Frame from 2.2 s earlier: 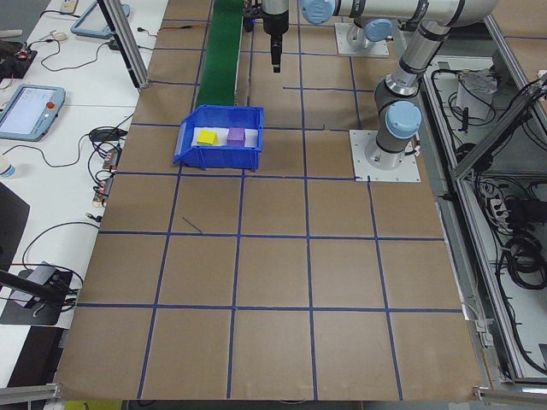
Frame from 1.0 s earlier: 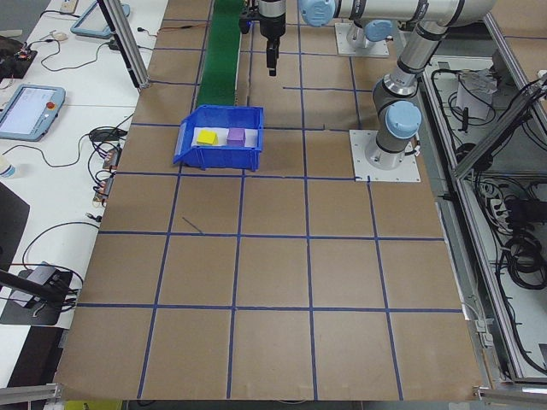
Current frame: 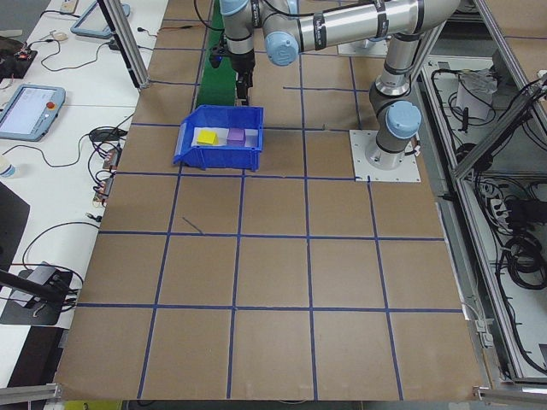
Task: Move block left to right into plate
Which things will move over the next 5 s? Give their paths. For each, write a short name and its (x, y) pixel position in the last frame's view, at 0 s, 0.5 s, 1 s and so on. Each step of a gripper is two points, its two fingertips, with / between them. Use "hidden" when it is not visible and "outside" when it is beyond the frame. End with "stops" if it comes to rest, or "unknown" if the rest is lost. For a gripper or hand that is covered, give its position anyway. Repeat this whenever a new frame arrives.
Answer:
purple block: (236, 138) (236, 138) (236, 138) (236, 138) (236, 138) (235, 130) (231, 106) (226, 82) (221, 81) (216, 85) (213, 86)
robot's left gripper: (246, 103)/(250, 87) (241, 119)/(246, 102) (236, 131)/(241, 115) (234, 138)/(239, 122) (237, 143)/(240, 129) (239, 142)/(240, 137) (235, 124)/(236, 119) (232, 85)/(233, 81) (220, 76)/(221, 71) (218, 88)/(221, 72) (217, 87)/(220, 71)

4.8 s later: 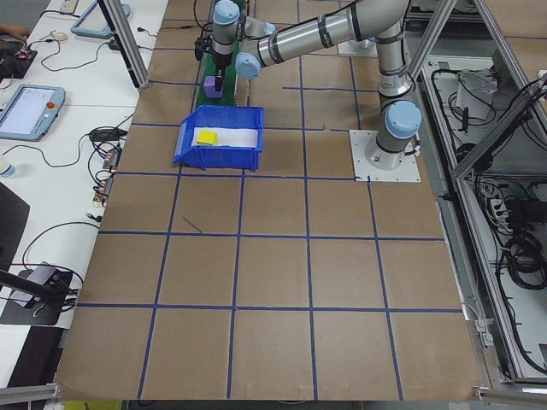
purple block: (213, 87) (214, 82) hidden hidden hidden hidden (219, 56) hidden hidden hidden hidden
yellow block: (207, 139) (207, 139) (207, 139) (207, 139) (207, 139) (206, 138) (206, 137) (208, 115) (210, 91) (212, 88) (212, 93)
robot's left gripper: (218, 90)/(221, 73) (215, 81)/(218, 65) (211, 103)/(215, 86) (208, 125)/(215, 109) (205, 140)/(212, 123) (207, 143)/(211, 135) (206, 138)/(210, 132) (207, 99)/(210, 93) (213, 87)/(216, 80) (211, 92)/(214, 85) (212, 99)/(218, 83)
robot's right gripper: outside outside outside outside outside outside (270, 9)/outside (272, 18)/(273, 5) (264, 16)/(267, 3) (247, 6)/outside (240, 6)/(245, 3)

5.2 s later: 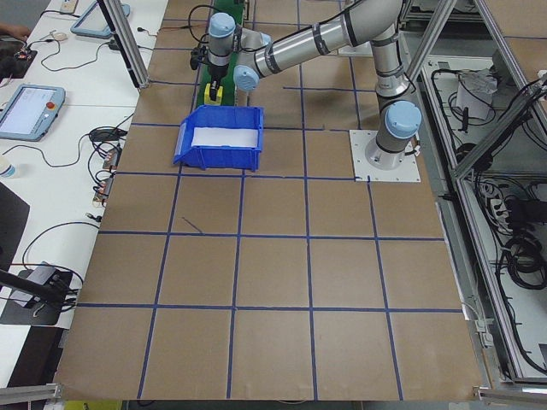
yellow block: (213, 95) (213, 90) (214, 85) (215, 79) (216, 74) (216, 69) (217, 64) (218, 59) (218, 55) (219, 50) (220, 45)
robot's left gripper: (213, 100)/(218, 84) (214, 92)/(217, 75) (234, 84)/(239, 68) (278, 72)/(281, 57) (277, 66)/(280, 51) (276, 68)/(278, 54) (275, 69)/(278, 55) (269, 68)/(272, 53) (266, 70)/(269, 54) stops
robot's right gripper: (237, 6)/(242, 5) (231, 4)/(234, 3) (230, 4)/(233, 3) (231, 7)/(234, 7) (231, 7)/(235, 8) (229, 6)/(233, 7) (227, 7)/(230, 7) (227, 8)/(230, 9) (228, 12)/(230, 12) (230, 10)/(232, 9) outside

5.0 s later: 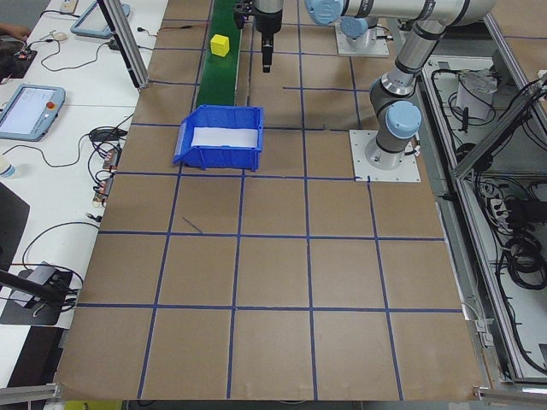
yellow block: (220, 45) (220, 41) (221, 37) (222, 33) (222, 28) (223, 25) (224, 21) (224, 17) (225, 14) stops
robot's right gripper: outside outside outside outside outside outside outside (227, 1)/outside (221, 7)/(228, 5) (222, 9)/(228, 7) (223, 13)/(228, 11)

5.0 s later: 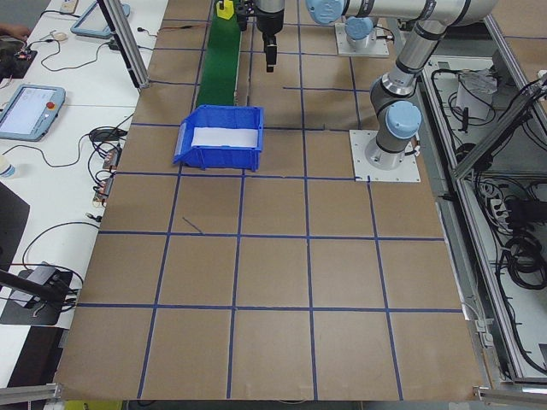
robot's right gripper: (223, 12)/(228, 11) (225, 14)/(228, 13) outside outside outside outside outside outside outside outside outside

